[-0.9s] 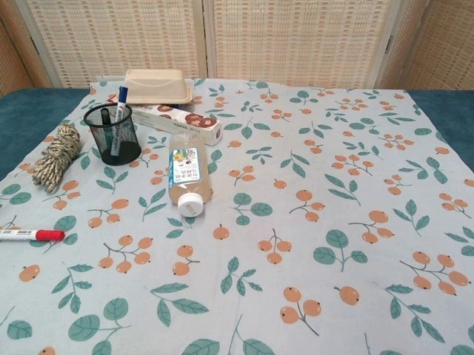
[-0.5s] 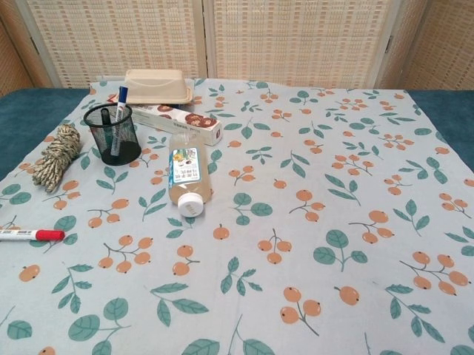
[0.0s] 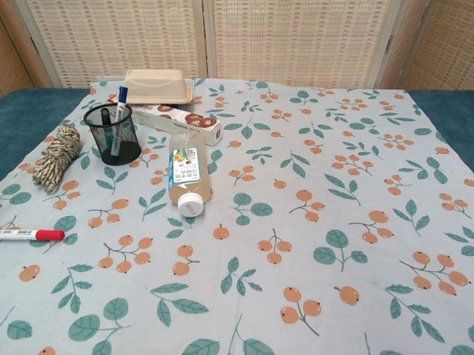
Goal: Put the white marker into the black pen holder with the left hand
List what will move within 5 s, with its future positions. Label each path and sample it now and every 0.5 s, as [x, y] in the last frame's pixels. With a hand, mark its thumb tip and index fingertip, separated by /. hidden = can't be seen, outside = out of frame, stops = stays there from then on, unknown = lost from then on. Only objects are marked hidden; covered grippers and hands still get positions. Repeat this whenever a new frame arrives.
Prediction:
white marker with red cap: [25, 235] [25, 235] [25, 235] [25, 235] [25, 235] [25, 235] [25, 235] [25, 235] [26, 233] [22, 211] [10, 125]
left robot hand: outside outside [4, 219]/[36, 172] [22, 235]/[50, 193] [39, 242]/[61, 210] [44, 241]/[63, 216] [42, 240]/[62, 219] [43, 239]/[60, 221] [43, 238]/[59, 224] [36, 214]/[50, 202] [13, 125]/[24, 108]

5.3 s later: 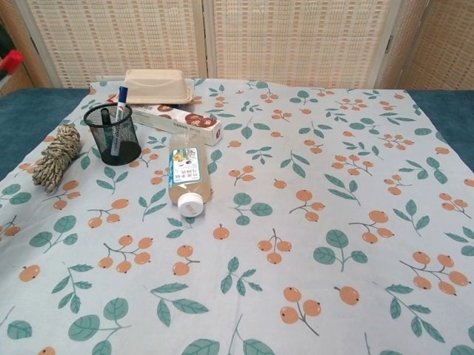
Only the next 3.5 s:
white marker with red cap: [2, 74] [69, 39] [100, 52] [107, 94] [113, 111] stops
left robot hand: [0, 71]/[9, 52] [56, 6]/[69, 9] [90, 23]/[101, 30] [79, 53]/[108, 50] [63, 43]/[103, 30] outside outside outside

